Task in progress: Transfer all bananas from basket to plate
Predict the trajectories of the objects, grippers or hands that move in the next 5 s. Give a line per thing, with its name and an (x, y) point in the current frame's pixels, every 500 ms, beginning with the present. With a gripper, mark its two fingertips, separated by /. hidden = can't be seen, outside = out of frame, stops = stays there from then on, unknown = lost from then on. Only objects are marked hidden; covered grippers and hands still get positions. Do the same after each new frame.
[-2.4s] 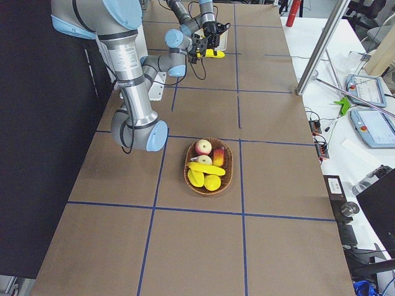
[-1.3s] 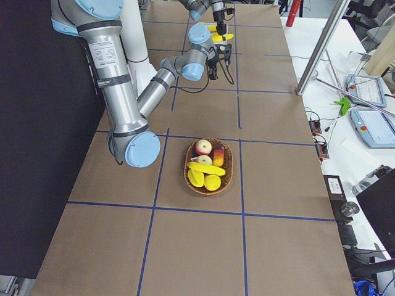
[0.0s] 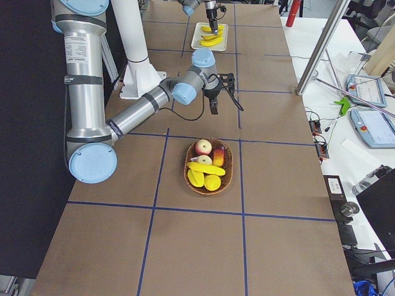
yellow banana: (207, 168) (207, 168) (207, 168) (207, 168) (207, 168) (209, 163) (218, 141) (227, 120) (226, 93) (216, 70) (211, 64)
robot's left gripper: (213, 35)/(216, 37) (215, 36)/(218, 38) (216, 36)/(219, 38) (216, 37)/(220, 39) (217, 38)/(220, 40) (218, 39)/(222, 41) (219, 39)/(223, 41) (220, 40)/(224, 41) (222, 40)/(227, 40) (222, 45)/(229, 43) (214, 56)/(222, 54)
robot's right gripper: (215, 100)/(216, 115) (201, 129)/(203, 146) (197, 151)/(195, 168) (200, 156)/(197, 173) (202, 160)/(199, 176) (203, 161)/(202, 169) (210, 145)/(209, 153) (223, 115)/(222, 123) (219, 86)/(218, 93) (206, 65)/(206, 71) (202, 62)/(202, 67)

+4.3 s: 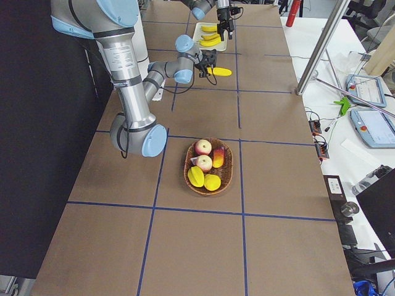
yellow banana: (218, 72) (213, 66) (211, 63) (210, 61) (211, 59) (215, 54) (218, 49) (217, 39) (212, 28) stops
robot's left gripper: (223, 42)/(230, 41) (216, 53)/(224, 51) (211, 59)/(219, 58) (208, 63)/(215, 62) (211, 64)/(215, 63) (215, 61)/(218, 61) (218, 57)/(221, 57) (220, 41)/(222, 41) (215, 28)/(216, 29) stops
robot's right gripper: (210, 70)/(210, 76) (203, 62)/(202, 68) (202, 60)/(202, 66) (202, 59)/(202, 64) (201, 58)/(201, 64) (200, 51)/(199, 65) (201, 47)/(200, 62) (213, 59)/(212, 74) (217, 68)/(217, 83) stops

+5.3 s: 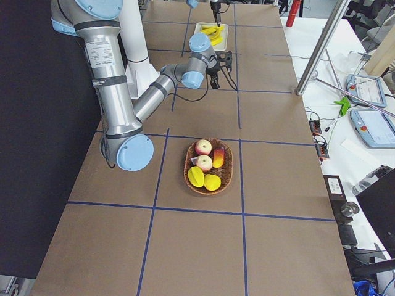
robot's left gripper: (216, 24)/(218, 28) (218, 22)/(220, 27) (224, 10)/(223, 16) outside outside stops
robot's right gripper: (219, 71)/(218, 87) (227, 87)/(228, 103) (234, 127)/(240, 144) (233, 156)/(238, 177) (226, 170)/(229, 192) (225, 174)/(226, 196) (221, 178)/(222, 200) (216, 179)/(214, 201) (204, 188)/(202, 210) stops

